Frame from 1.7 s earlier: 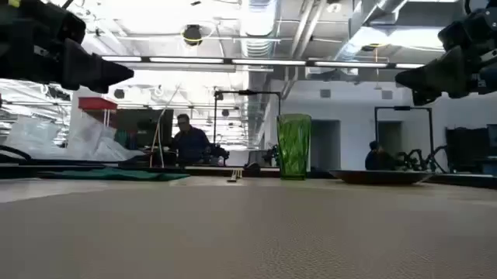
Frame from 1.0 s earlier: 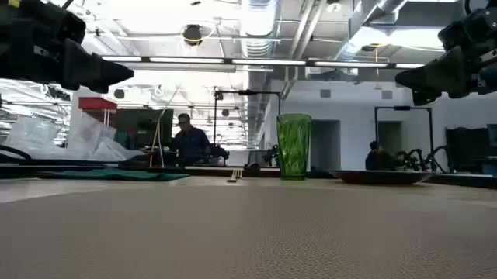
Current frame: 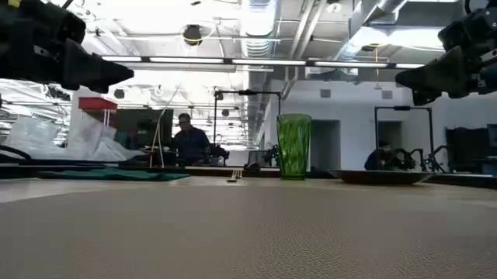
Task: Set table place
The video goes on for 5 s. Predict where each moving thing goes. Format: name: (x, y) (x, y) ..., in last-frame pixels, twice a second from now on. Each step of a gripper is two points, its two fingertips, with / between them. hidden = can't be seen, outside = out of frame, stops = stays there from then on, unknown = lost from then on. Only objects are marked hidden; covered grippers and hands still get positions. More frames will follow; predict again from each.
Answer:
left gripper: (134, 74)/(107, 91) (136, 69)/(119, 85) (139, 65)/(130, 79) (140, 64)/(140, 76) (140, 72)/(139, 84) (145, 62)/(143, 73) (176, 68)/(171, 77) (143, 81)/(137, 89) outside outside outside
right gripper: (395, 78)/(415, 104) (394, 69)/(408, 87) (392, 60)/(400, 70) (385, 47)/(388, 50) (365, 41)/(368, 43) (419, 102)/(424, 102) (432, 116)/(437, 116) (402, 102)/(406, 103) (384, 95)/(389, 96) (344, 83)/(349, 85) (275, 59)/(280, 61)

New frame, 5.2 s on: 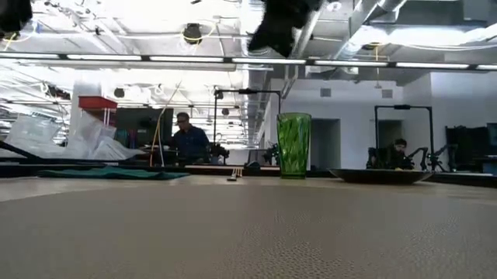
gold table knife: hidden hidden hidden hidden (34, 190) (71, 191) (120, 195) (150, 196) (168, 197) (170, 195) (175, 191)
left gripper: outside outside outside outside (74, 172)/(77, 168) (126, 159)/(129, 156) (132, 174)/(136, 170) (139, 173)/(143, 169) (97, 157)/(103, 153) (28, 133)/(36, 129) outside
right gripper: (248, 50)/(252, 51) (254, 43)/(258, 45) (260, 37)/(264, 40) (264, 33)/(269, 36) (261, 35)/(266, 38) (257, 38)/(262, 41) (266, 40)/(271, 43) (273, 41)/(279, 44) (267, 48)/(272, 50) (245, 78)/(247, 78) (230, 130)/(226, 126)

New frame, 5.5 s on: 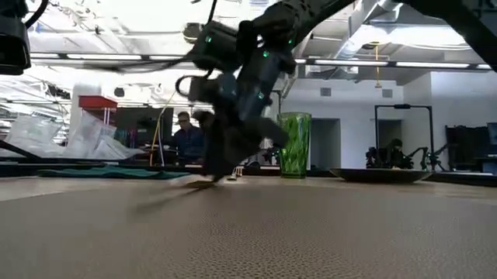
gold table knife: (180, 187) (185, 193) (189, 200) (186, 202) (181, 202) (200, 199) (205, 198) (208, 194) (211, 190) (214, 185) (208, 170)
left gripper: outside outside (8, 136)/(11, 133) (11, 138)/(16, 135) (16, 141)/(23, 137) (26, 135)/(32, 132) (85, 112)/(89, 107) (100, 110)/(103, 105) (100, 114)/(104, 109) (101, 118)/(105, 113) (98, 123)/(103, 118)
right gripper: (215, 181)/(204, 175) (199, 167)/(189, 161) (182, 152)/(173, 148) (184, 166)/(177, 161) (190, 186)/(186, 181) (225, 155)/(220, 152) (257, 144)/(247, 144) (260, 155)/(250, 155) (256, 170)/(247, 169) (252, 185)/(245, 183) (260, 159)/(254, 157)

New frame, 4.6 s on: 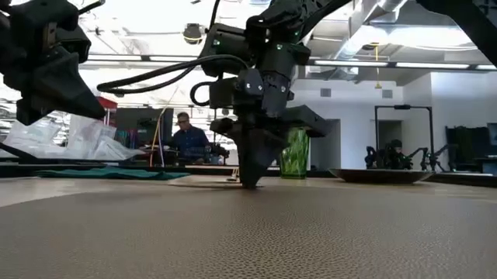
gold table knife: (215, 184) (207, 167) (251, 154) (322, 183) (313, 189) (311, 191) (312, 191) (314, 191) (316, 190) (322, 176) (363, 172)
left gripper: (101, 119)/(106, 114) (97, 125)/(102, 118) (97, 125)/(102, 119) (105, 125)/(104, 122) (125, 124)/(107, 129) (130, 171)/(77, 174) (127, 192)/(69, 187) (128, 195)/(71, 187) (132, 195)/(73, 187) (136, 195)/(75, 186) (138, 195)/(77, 186)
right gripper: (251, 188)/(245, 186) (262, 152)/(257, 150) (314, 108)/(310, 106) (380, 129)/(374, 126) (385, 170)/(374, 166) (360, 170)/(351, 167) (366, 195)/(357, 190) (371, 199)/(364, 194) (372, 197)/(367, 194) (378, 173)/(372, 170) (442, 158)/(434, 154)

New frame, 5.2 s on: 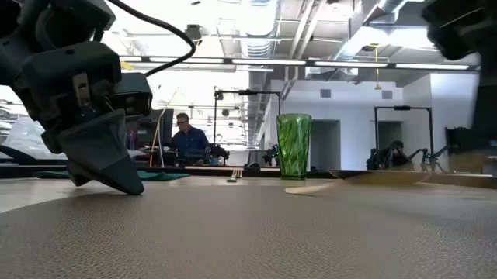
gold table knife: (388, 176) (412, 202) (412, 202) (412, 202) (412, 201) (400, 193) (388, 186) (393, 204) stops
left gripper: (139, 195)/(78, 186) (143, 194)/(80, 186) (144, 194)/(82, 186) (147, 193)/(84, 185) (152, 192)/(86, 185) (153, 193)/(87, 185) (153, 193)/(88, 185) (156, 192)/(90, 185) stops
right gripper: (481, 159)/(474, 155) (422, 161)/(411, 156) (398, 157)/(386, 151) (468, 183)/(461, 177) (492, 202)/(491, 196) (465, 193)/(460, 189) (439, 184)/(429, 181) (469, 190)/(459, 184) (423, 163)/(408, 155) (485, 200)/(482, 194) (495, 203)/(488, 194)

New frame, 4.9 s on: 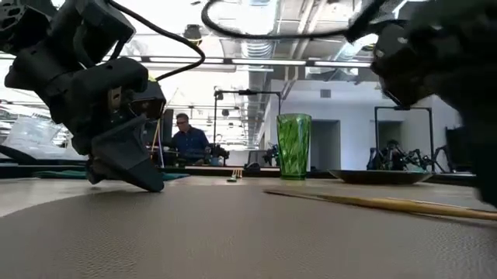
gold table knife: (393, 205) (391, 205) (389, 205) (384, 205) (378, 205) (383, 204) (394, 204) (409, 206) (415, 207) stops
left gripper: (159, 191)/(93, 184) (159, 191)/(94, 184) (161, 191)/(95, 184) (163, 191)/(98, 183) (165, 191)/(100, 183) (165, 191)/(101, 183) (166, 191)/(103, 182) (168, 190)/(104, 182) (169, 190)/(104, 182) (170, 190)/(102, 182) (170, 190)/(99, 184)
right gripper: (495, 209)/(486, 200) (492, 201)/(475, 188) (489, 209)/(468, 195) (489, 218)/(472, 206) (489, 228)/(476, 218) (484, 222)/(469, 215) (484, 218)/(467, 211) (470, 195)/(453, 189) (454, 183)/(439, 177) outside outside

